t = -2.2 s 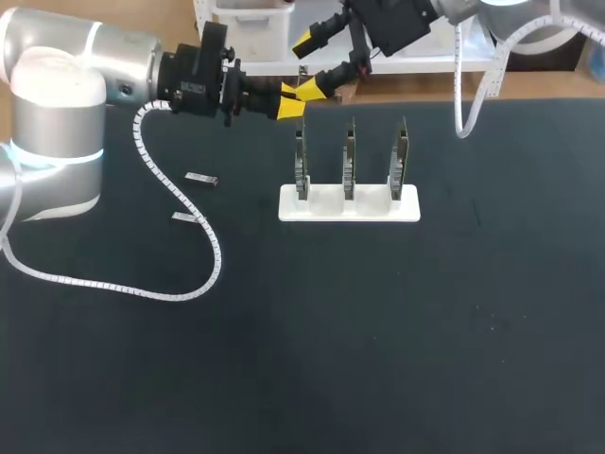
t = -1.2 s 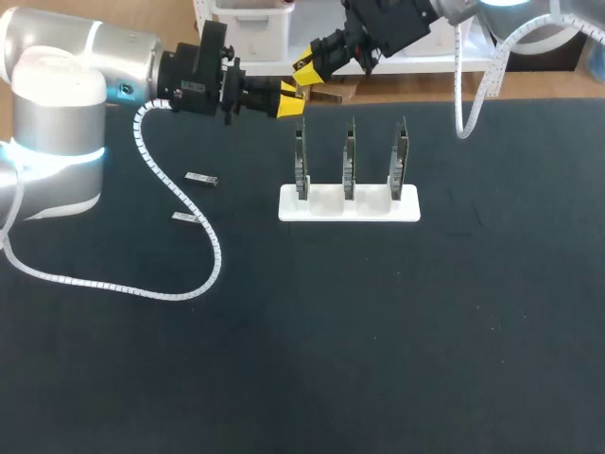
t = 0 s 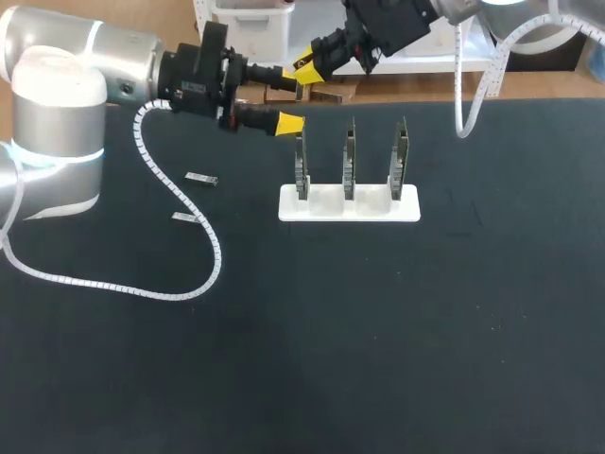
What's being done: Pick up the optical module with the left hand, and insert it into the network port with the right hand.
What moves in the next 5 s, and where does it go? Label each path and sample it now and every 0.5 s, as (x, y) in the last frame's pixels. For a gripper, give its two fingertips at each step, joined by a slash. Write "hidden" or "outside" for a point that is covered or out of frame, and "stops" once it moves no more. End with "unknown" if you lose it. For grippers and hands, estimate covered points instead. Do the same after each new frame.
silver optical module: (302, 81) (302, 81) (302, 81) (302, 87) (299, 100) (303, 116) (308, 121) (305, 115) (300, 116) stops
robot's left gripper: (303, 87)/(302, 122) (286, 66)/(285, 106) (261, 69)/(259, 109) stops
robot's right gripper: (297, 76)/(297, 70) (297, 76)/(297, 70) (297, 76)/(297, 70) (297, 77)/(296, 71) (291, 94)/(291, 89) (299, 111)/(299, 105) (307, 117)/(306, 112) (302, 109)/(301, 104) (294, 112)/(292, 107) (296, 112)/(295, 108) (300, 117)/(299, 112)

